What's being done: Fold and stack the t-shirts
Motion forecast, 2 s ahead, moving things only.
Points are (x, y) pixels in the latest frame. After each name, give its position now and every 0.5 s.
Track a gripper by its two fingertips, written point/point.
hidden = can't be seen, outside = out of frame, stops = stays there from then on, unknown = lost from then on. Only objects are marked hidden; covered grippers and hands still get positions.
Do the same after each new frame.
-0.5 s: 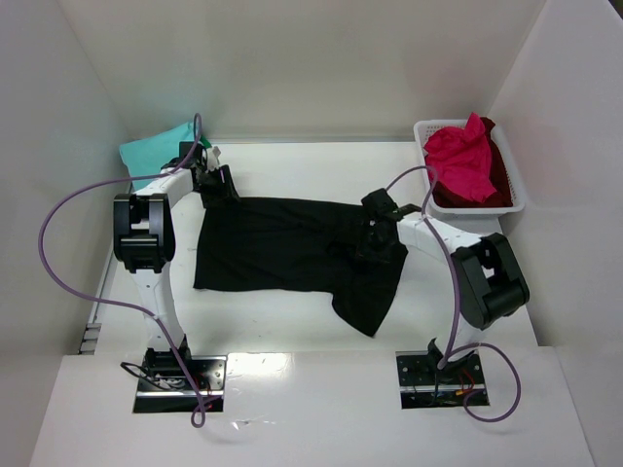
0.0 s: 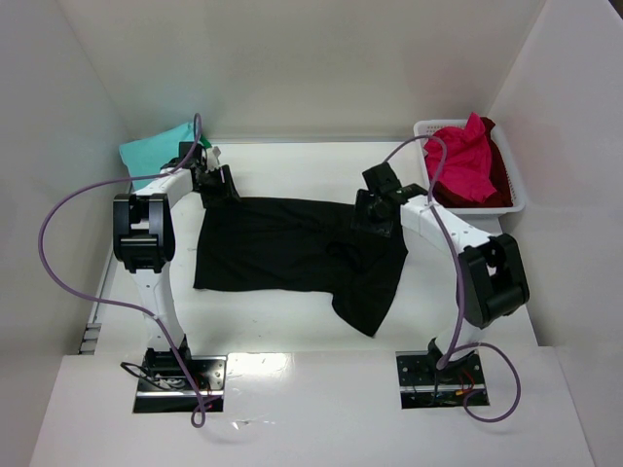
robot's right gripper: (353, 230)/(370, 234) (352, 240)/(357, 241) (345, 261)/(350, 261) (355, 248)/(364, 250) (391, 232)/(401, 236)

